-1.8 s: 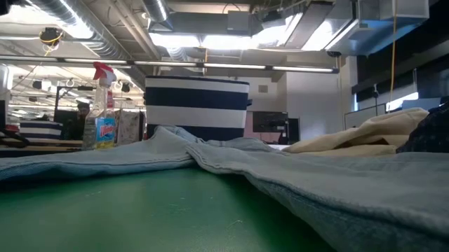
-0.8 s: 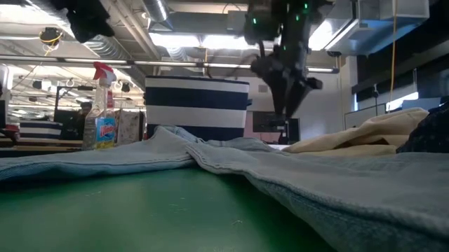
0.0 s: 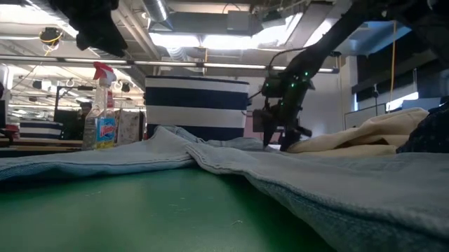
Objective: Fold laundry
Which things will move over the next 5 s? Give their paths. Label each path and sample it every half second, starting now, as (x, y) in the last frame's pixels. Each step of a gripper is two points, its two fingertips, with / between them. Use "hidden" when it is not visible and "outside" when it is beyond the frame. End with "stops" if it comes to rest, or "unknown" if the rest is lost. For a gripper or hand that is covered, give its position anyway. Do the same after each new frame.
light blue jeans: (267, 172) (267, 172) (268, 168) (281, 153) (276, 153) (274, 160) (274, 162) (274, 162) (275, 159) (248, 133) (114, 83)
left gripper: (127, 48)/(123, 56) (129, 48)/(125, 57) (129, 48)/(126, 57) (128, 49)/(126, 57) (127, 49)/(126, 57) (126, 48)/(125, 55) (114, 27)/(116, 42) outside outside outside outside
right gripper: (265, 147)/(282, 150) (272, 152)/(281, 152) (248, 113)/(253, 113) (192, 75)/(196, 76) (148, 85)/(155, 88) (125, 61)/(144, 72) outside outside outside outside outside

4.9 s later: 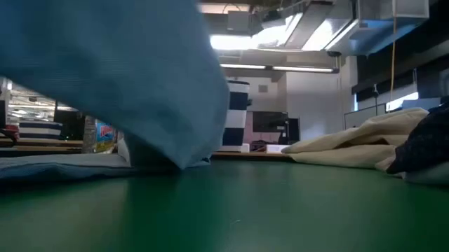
light blue jeans: (118, 80) (96, 92) (90, 99) (91, 99) (91, 107) (92, 110) (91, 109) (91, 105) (91, 102) (93, 100) (100, 96)

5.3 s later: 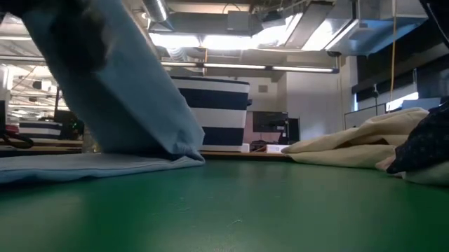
light blue jeans: (104, 98) (101, 97) (87, 99) (78, 104) (72, 111) (74, 123) (78, 136) stops
right gripper: outside outside outside outside outside outside outside outside (132, 64)/(146, 73) (93, 59)/(122, 90) (87, 54)/(119, 87)

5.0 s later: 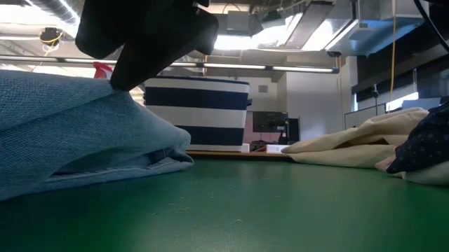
light blue jeans: (77, 134) (76, 133) (77, 134) (78, 133) (71, 117) (71, 129) (73, 124) (74, 115) (76, 105) (71, 120) (70, 117)
right gripper: (87, 54)/(119, 87) (100, 56)/(128, 94) (70, 37)/(109, 83) (77, 13)/(112, 64) outside outside outside outside outside outside outside

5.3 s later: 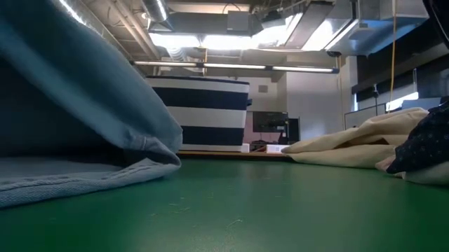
light blue jeans: (70, 113) (70, 115) (69, 117) (69, 118) (69, 118) (69, 119) (69, 122) (67, 126) (65, 131) stops

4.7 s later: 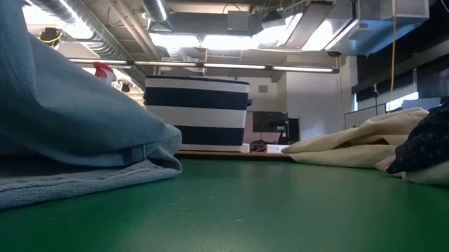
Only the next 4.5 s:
light blue jeans: (65, 132) (66, 130) (72, 120) (75, 135) (77, 141) (77, 141) (77, 141) (77, 142) (77, 143) (78, 148)
left gripper: outside outside outside outside outside outside (86, 82)/(97, 76) (90, 127)/(102, 125) (97, 132)/(105, 131) (114, 107)/(119, 106)
right gripper: outside outside outside outside outside outside (262, 69)/(267, 70) (256, 83)/(260, 84) stops

